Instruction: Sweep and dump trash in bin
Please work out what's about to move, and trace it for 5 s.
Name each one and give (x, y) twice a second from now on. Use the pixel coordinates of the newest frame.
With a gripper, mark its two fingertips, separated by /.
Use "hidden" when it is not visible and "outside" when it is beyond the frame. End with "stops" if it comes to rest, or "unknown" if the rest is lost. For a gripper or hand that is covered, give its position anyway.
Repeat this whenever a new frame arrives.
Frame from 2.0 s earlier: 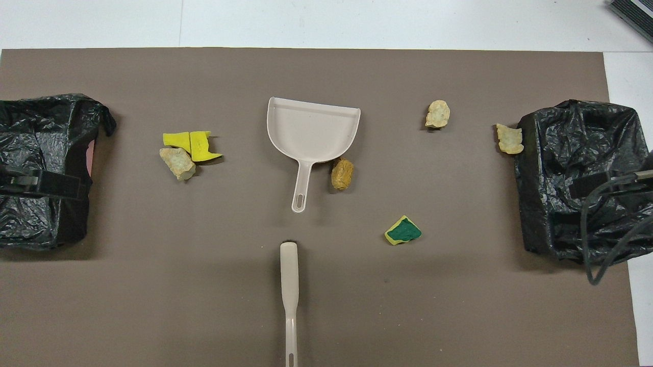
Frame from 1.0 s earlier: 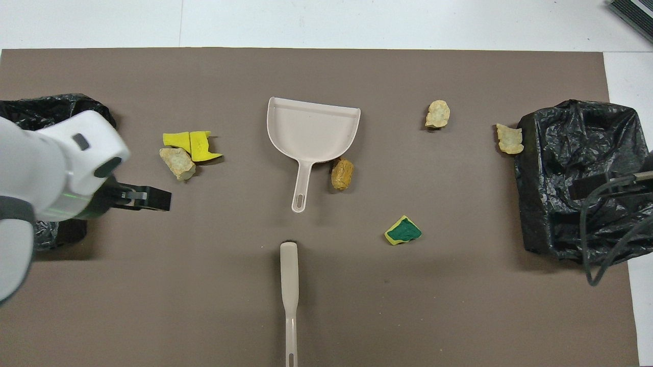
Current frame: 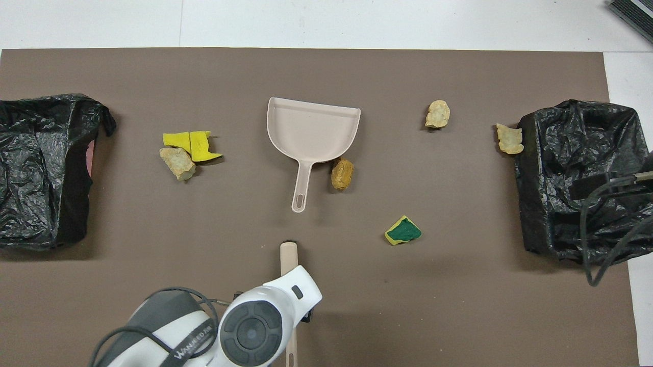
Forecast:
beige hand brush: (290, 303) (290, 303) (290, 303) (289, 300) (252, 276) (178, 219) (130, 174) (127, 158) (131, 156) (137, 167) (150, 180)
robot's left gripper: (295, 303)/(255, 296) (309, 328)/(270, 320) (307, 327)/(274, 321) (294, 322)/(283, 320) (260, 294)/(249, 292) (182, 240)/(170, 239) (128, 180)/(116, 180) (128, 174)/(117, 173) (131, 177)/(120, 176) (139, 186)/(128, 185) (150, 199)/(139, 197)
robot's right gripper: (631, 186)/(574, 192) (630, 186)/(574, 193) (628, 186)/(572, 193) (568, 180)/(515, 187) (504, 175)/(457, 181) (414, 183)/(370, 184) (347, 194)/(307, 188) (325, 194)/(292, 190) (318, 197)/(295, 196) (322, 188)/(296, 186) (315, 179)/(301, 178)

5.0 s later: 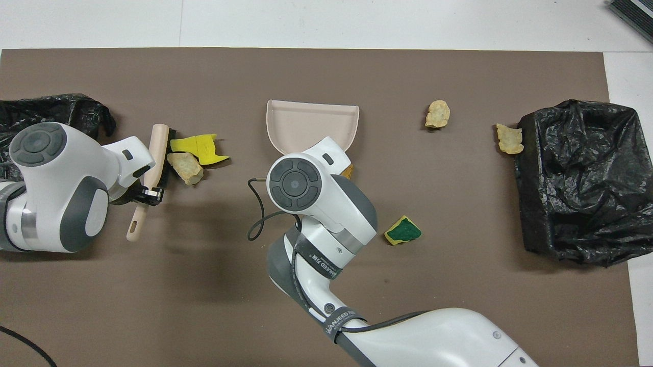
beige hand brush: (151, 181) (168, 187) (168, 188) (168, 188) (189, 193) (216, 196) (184, 183) (195, 198) (226, 204) (237, 204) (205, 189)
beige dustpan: (312, 150) (318, 138) (334, 140) (338, 148) (339, 158) (323, 178) (323, 180) (325, 182) (341, 187) (338, 185) (329, 182)
torn yellow sponge: (200, 149) (211, 154) (211, 154) (211, 154) (229, 158) (251, 168) (247, 166) (247, 166) (259, 165) (269, 167) (257, 165)
bread chunk with striped crust: (186, 168) (197, 173) (197, 173) (197, 173) (215, 181) (239, 184) (228, 188) (232, 187) (246, 187) (259, 190) (244, 190)
robot's left gripper: (152, 200)/(141, 198) (173, 205)/(162, 205) (175, 201)/(164, 203) (175, 205)/(165, 207) (195, 210)/(184, 211) (223, 213)/(213, 214) (190, 199)/(179, 202) (204, 214)/(194, 216) (236, 221)/(225, 222) (248, 219)/(237, 221) (208, 201)/(197, 203)
robot's right gripper: (314, 179)/(301, 178) (331, 163)/(318, 164) (376, 158)/(364, 164) (379, 163)/(372, 174) (384, 150)/(383, 163) (357, 167)/(358, 180) (357, 167)/(358, 180) (363, 173)/(362, 186) (381, 176)/(381, 189) (377, 175)/(377, 188) (366, 175)/(365, 188)

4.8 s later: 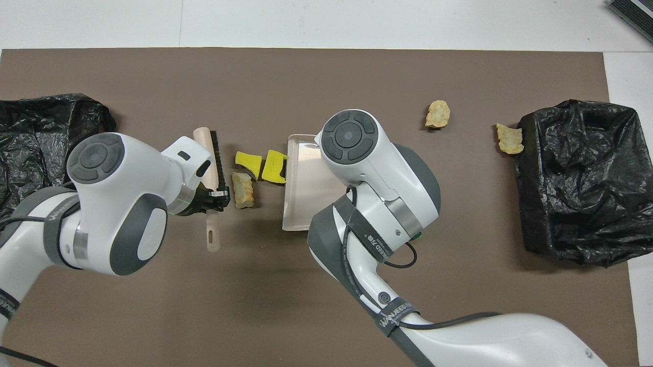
beige hand brush: (209, 188) (197, 192) (211, 196) (234, 203) (257, 204) (269, 206) (243, 189) (212, 174) (230, 198) (256, 215) (269, 217)
beige dustpan: (333, 183) (322, 181) (332, 173) (321, 178) (321, 180) (324, 184) (329, 182) (367, 165) (354, 170) (335, 177) (326, 178)
torn yellow sponge: (261, 166) (250, 163) (253, 162) (258, 165) (266, 164) (278, 167) (265, 166) (265, 165) (266, 164) (284, 172) (296, 174)
bread chunk with striped crust: (243, 190) (245, 190) (246, 190) (255, 190) (269, 190) (290, 191) (301, 190) (338, 171) (326, 178) (311, 187) (317, 193)
robot's left gripper: (219, 205)/(209, 208) (207, 209)/(196, 211) (219, 210)/(209, 212) (243, 218)/(233, 220) (271, 222)/(261, 225) (280, 225)/(270, 227) (249, 212)/(238, 211) (217, 194)/(207, 194) (236, 216)/(226, 216) (264, 236)/(254, 235) (276, 233)/(266, 232)
robot's right gripper: (371, 175)/(371, 188) (359, 175)/(358, 188) (371, 167)/(370, 180) (355, 173)/(355, 185) (356, 173)/(356, 186) (358, 177)/(357, 190) (368, 175)/(367, 187) (408, 158)/(406, 170) (393, 162)/(392, 175) (372, 170)/(371, 183) (365, 172)/(364, 184)

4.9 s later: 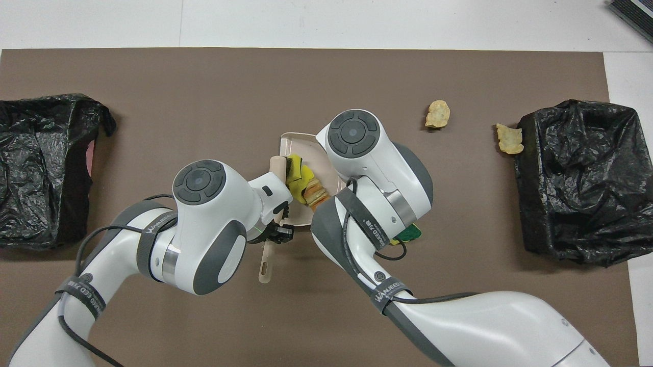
beige hand brush: (272, 218) (255, 210) (265, 232) (276, 255) (280, 272) stops
beige dustpan: (326, 180) (325, 171) (384, 162) (466, 158) (570, 166) (627, 166) (637, 150) (645, 138) hidden (617, 143) (557, 139)
torn yellow sponge: (297, 176) (294, 166) (353, 157) (433, 153) (538, 158) (608, 156) (598, 151) (588, 147) (589, 150) (589, 150) hidden
bread chunk with striped crust: (316, 195) (318, 186) (381, 179) (464, 175) (573, 181) (641, 180) (611, 181) (583, 182) (583, 182) (583, 182) hidden
robot's left gripper: (277, 236)/(267, 235) (261, 229)/(250, 229) (263, 244)/(251, 246) (287, 279)/(276, 280) (286, 290)/(275, 291) (288, 295)/(277, 296) (288, 294)/(277, 295) (294, 288)/(270, 290) (285, 245)/(246, 252) (221, 209)/(180, 215) (143, 199)/(99, 200)
robot's right gripper: (365, 174)/(364, 186) (369, 165)/(368, 178) (428, 149)/(428, 162) (526, 141)/(527, 155) (649, 145)/(652, 160) outside outside outside outside outside (633, 131)/(634, 147)

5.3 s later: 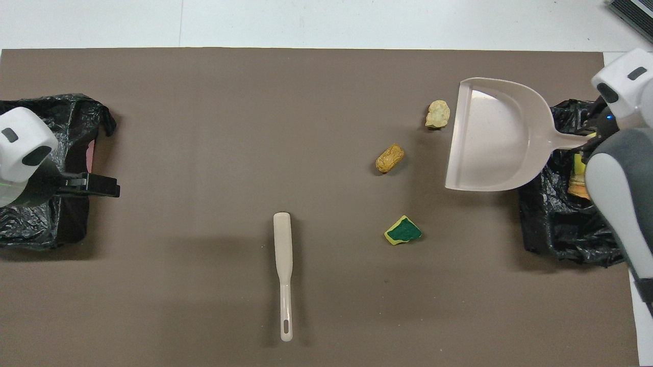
beige dustpan: (513, 136) (437, 132) (377, 141) (342, 146) (327, 139) stops
robot's left gripper: (112, 189)/(64, 190) (79, 181)/(23, 182) (69, 186)/(10, 185) (62, 192)/(2, 190) (61, 192)/(2, 190) (61, 192)/(2, 190) (63, 192)/(4, 190) (60, 192)/(1, 190) (62, 192)/(2, 190) (126, 144)/(72, 139) (243, 135)/(198, 134)
robot's right gripper: (577, 134)/(575, 149) (495, 161)/(486, 172) (422, 179)/(409, 185) (357, 181)/(344, 183) (333, 166)/(321, 166) (342, 165)/(310, 166) (356, 196)/(313, 199) (330, 242)/(288, 249) (309, 273)/(268, 278) (308, 294)/(273, 297) (304, 303)/(276, 306)

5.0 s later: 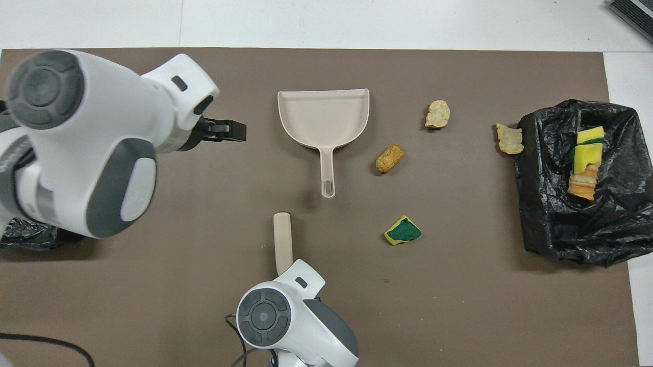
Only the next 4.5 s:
beige hand brush: (284, 275) (286, 276) (290, 283) (319, 285) (378, 258) (433, 212) (479, 172) (498, 153) (473, 153) hidden
beige dustpan: (323, 139) (323, 139) (323, 139) (323, 139) (318, 133) (298, 136) (263, 162) (248, 174) stops
robot's left gripper: (238, 134)/(192, 133) (317, 139)/(277, 141) (333, 149)/(295, 152) (331, 153)/(304, 155) (313, 151)/(312, 150) (264, 142)/(263, 141) (221, 174)/(220, 173) (215, 199)/(206, 188) (219, 219)/(197, 192) (212, 205)/(204, 196)
robot's right gripper: (304, 303)/(276, 305) (294, 308)/(283, 309) (297, 317)/(286, 317) (326, 328)/(315, 329) (390, 297)/(378, 297) (445, 235)/(433, 234) (509, 195)/(497, 195) (512, 183)/(501, 184) (479, 184)/(467, 184) (509, 189)/(497, 189)

